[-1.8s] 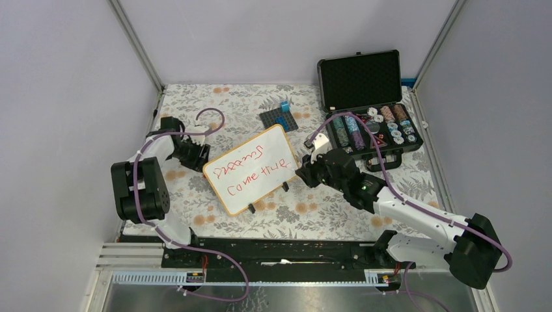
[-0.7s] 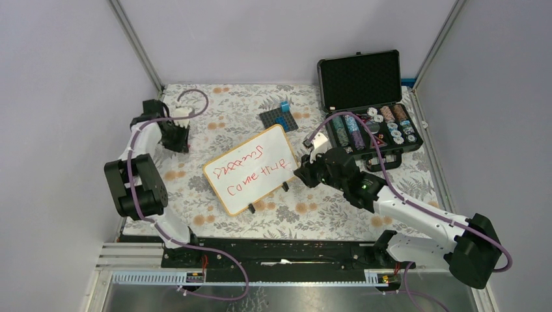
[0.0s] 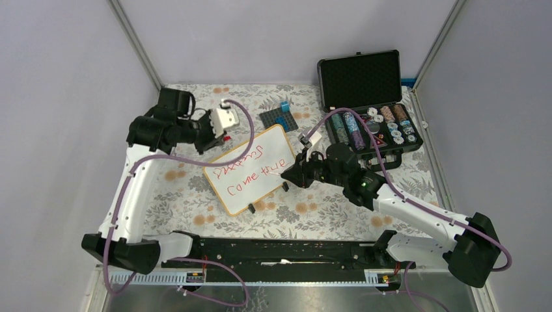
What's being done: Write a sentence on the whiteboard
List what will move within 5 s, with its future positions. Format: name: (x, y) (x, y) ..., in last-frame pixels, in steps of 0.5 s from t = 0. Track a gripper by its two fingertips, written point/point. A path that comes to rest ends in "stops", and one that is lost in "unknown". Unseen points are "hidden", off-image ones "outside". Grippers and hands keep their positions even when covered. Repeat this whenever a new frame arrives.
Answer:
white marker pen: (286, 175) (279, 176) (275, 179) (274, 181) (274, 182) (273, 182) (273, 182) (273, 180) stops
red marker cap: (225, 139) (235, 174) hidden hidden (244, 183) (246, 183) (254, 182) (255, 179) stops
robot's left gripper: (223, 139)/(224, 142) (232, 172)/(231, 175) (235, 177)/(235, 180) (238, 181)/(238, 183) (243, 181)/(242, 184) (244, 182)/(244, 185) (252, 182)/(252, 184) (253, 183)/(253, 186) (246, 149)/(249, 164) (240, 156)/(241, 169) (243, 172)/(242, 187)
robot's right gripper: (282, 174)/(283, 173) (274, 175)/(275, 174) (269, 178)/(269, 177) (268, 180)/(269, 178) (268, 181)/(269, 180) (268, 181)/(268, 180) (267, 182)/(268, 180) (266, 182)/(266, 181) (270, 178)/(271, 177) stops

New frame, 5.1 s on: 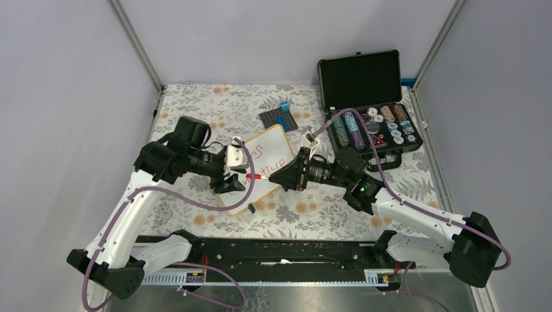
white marker pen: (270, 178) (270, 178) (270, 179) (270, 180) (273, 178) (279, 164) (283, 146) (285, 140) stops
red marker cap: (254, 176) (254, 178) (253, 179) (253, 180) (255, 179) (261, 169) (266, 157) (270, 154) stops
robot's left gripper: (246, 172)/(246, 188) (253, 177)/(253, 181) (252, 180)/(252, 183) (250, 182)/(250, 185) (249, 183)/(249, 186) (260, 169)/(261, 172) (265, 159)/(266, 161) (272, 159)/(273, 161) stops
robot's right gripper: (269, 177)/(270, 176) (269, 178)/(269, 177) (268, 180)/(268, 179) (265, 180)/(266, 179) (263, 180)/(264, 179) (277, 165)/(286, 156) (286, 150)/(296, 147) (280, 148)/(289, 146) (279, 145)/(287, 143) (278, 144)/(282, 143) (279, 141)/(279, 141)

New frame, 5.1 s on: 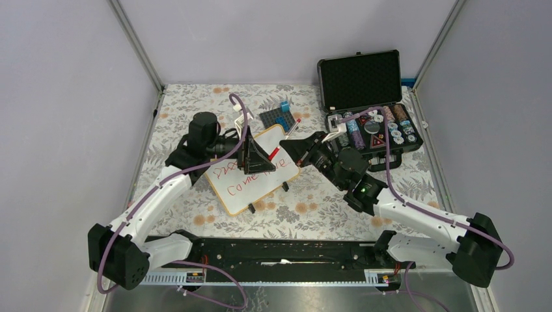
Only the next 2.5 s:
white marker pen: (286, 138) (300, 156) (314, 174) (319, 186) (316, 190) (316, 190)
red marker cap: (273, 153) (292, 169) (311, 185) (318, 197) stops
robot's left gripper: (272, 158)/(276, 167) (257, 139)/(268, 152) (248, 139)/(262, 150) (244, 137)/(259, 149) (241, 140)/(258, 151) (238, 139)/(255, 147)
robot's right gripper: (282, 140)/(282, 140) (306, 132)/(306, 132) (320, 166)/(320, 166) (319, 186)/(319, 186) (314, 188)/(317, 188) (305, 183)/(325, 182)

